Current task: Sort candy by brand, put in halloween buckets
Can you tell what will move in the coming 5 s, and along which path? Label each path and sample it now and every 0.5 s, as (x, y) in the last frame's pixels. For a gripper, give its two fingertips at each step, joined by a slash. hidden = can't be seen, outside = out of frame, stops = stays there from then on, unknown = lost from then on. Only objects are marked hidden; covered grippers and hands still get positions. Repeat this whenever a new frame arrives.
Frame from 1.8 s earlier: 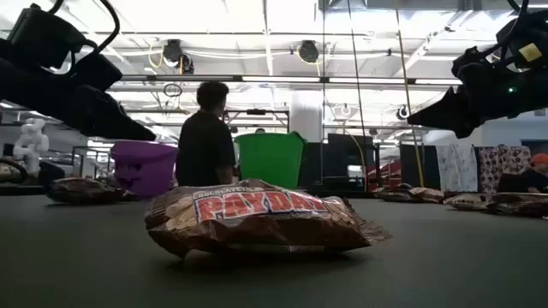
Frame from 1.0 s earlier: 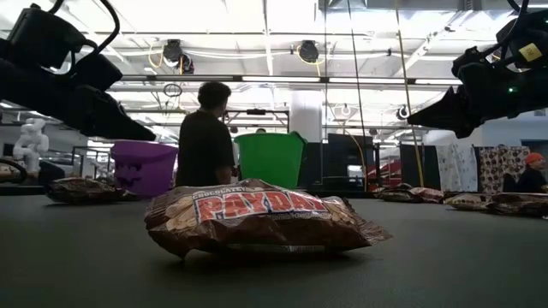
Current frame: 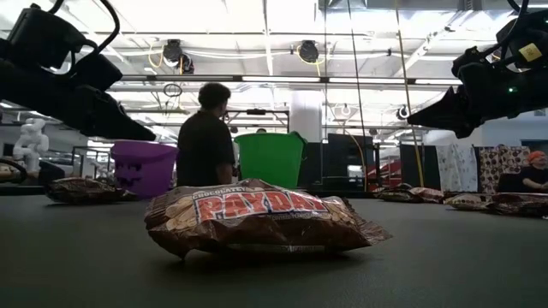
left gripper: (156, 138)/(153, 135) (156, 137)/(154, 135) (156, 137)/(154, 135) (157, 137)/(154, 134) (174, 137)/(171, 135) (190, 138)/(188, 135) (207, 147)/(207, 142) (226, 186)/(234, 176) (240, 193)/(243, 183) (253, 177)/(239, 171) (266, 161)/(235, 160)
right gripper: (407, 121)/(408, 118) (407, 121)/(408, 118) (407, 121)/(408, 118) (407, 121)/(408, 118) (390, 92)/(391, 88) (373, 62)/(374, 57) (354, 40)/(354, 34) (324, 50)/(325, 43) (312, 52)/(312, 45) (311, 49)/(311, 42) (309, 46)/(309, 38)

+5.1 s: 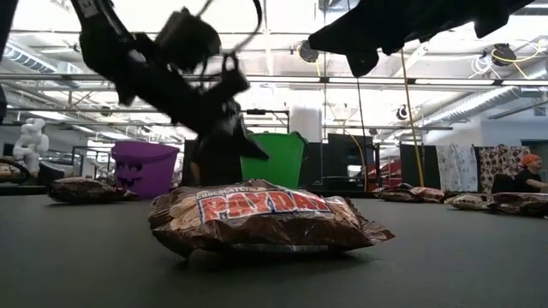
left gripper: (268, 158)/(235, 157) (267, 165)/(233, 165) (257, 182)/(228, 178) (254, 195)/(229, 191) (252, 191)/(234, 188) (251, 184)/(239, 182) (258, 187)/(245, 184) (277, 184)/(259, 181) (299, 190)/(274, 187) (287, 197)/(277, 194) (286, 197)/(280, 195)

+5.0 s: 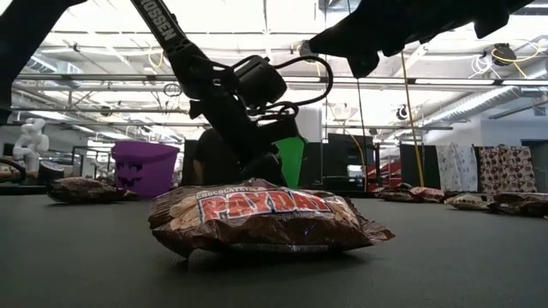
small dark-wrapped candy bar: hidden hidden (175, 94) (149, 121) hidden hidden hidden hidden hidden hidden hidden
left gripper: (286, 197)/(280, 195) (240, 139)/(234, 138) (198, 96)/(192, 95) (168, 116)/(162, 114) (170, 122)/(161, 118) (176, 105)/(151, 104) (144, 151)/(138, 147) (135, 177)/(131, 169) (139, 182)/(135, 175) (125, 199)/(127, 195) (114, 206)/(118, 202)
right gripper: (309, 49)/(309, 42) (301, 37)/(301, 30) (292, 29)/(292, 22) (282, 35)/(282, 28) (281, 38)/(281, 31) (281, 34)/(281, 27) (281, 34)/(281, 27) (281, 37)/(281, 29) stops

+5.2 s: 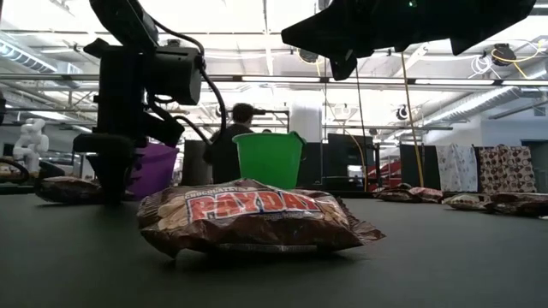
brown-wrapped candy bar: (74, 190) (81, 175) (136, 128) (147, 128) hidden hidden hidden hidden hidden hidden hidden
left gripper: (111, 206)/(116, 203) (117, 189)/(120, 186) (166, 129)/(163, 127) (166, 126)/(163, 124) (167, 128)/(164, 125) (182, 117)/(169, 114) (176, 96)/(149, 84) (154, 103)/(156, 90) (134, 128)/(193, 127) (169, 211)/(212, 204) (174, 224)/(203, 216)

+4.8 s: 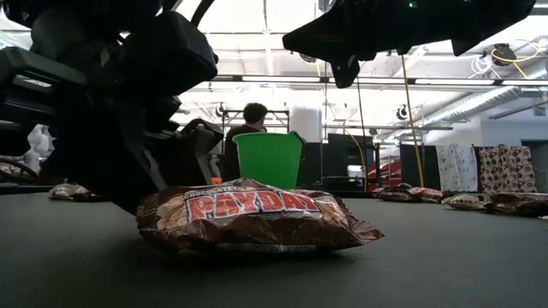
brown-wrapped candy bar: hidden hidden (228, 96) (170, 87) hidden hidden hidden hidden hidden hidden hidden
left gripper: (163, 226)/(210, 215) (190, 197)/(200, 193) (202, 94)/(206, 90) (158, 91)/(161, 89) (149, 127)/(147, 123) (156, 128)/(152, 124) (176, 114)/(161, 111) (164, 103)/(179, 82) (168, 103)/(183, 90) (173, 104)/(186, 96) (176, 107)/(187, 100)
right gripper: (283, 45)/(283, 38) (284, 49)/(284, 41) (287, 66)/(288, 59) (287, 80)/(288, 74) (286, 83)/(287, 77) (296, 82)/(296, 76) (338, 82)/(339, 79) (389, 103)/(389, 96) (410, 143)/(415, 137) (416, 175)/(428, 171) (406, 192)/(423, 190)

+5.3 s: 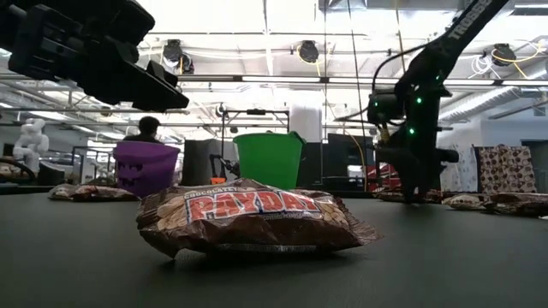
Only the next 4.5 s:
brown PayDay candy bar: (397, 196) (393, 195) (395, 192) (365, 165) (335, 139) (305, 113) (304, 100) (302, 86) (296, 76) (289, 66)
left gripper: (178, 108)/(188, 102) (180, 114)/(188, 108) (181, 118)/(188, 112) (211, 113)/(216, 107) (241, 107)/(244, 101) (271, 102)/(272, 96) (267, 107)/(277, 92) (264, 113)/(283, 87) (262, 114)/(276, 86) (261, 115)/(270, 84)
right gripper: (406, 203)/(421, 201) (407, 203)/(414, 201) (404, 197)/(409, 195) (376, 172)/(380, 167) (348, 148)/(350, 139) (320, 123)/(320, 110) (322, 107)/(322, 95) (324, 92)/(324, 80) (318, 82)/(318, 70) (313, 72)/(313, 60)

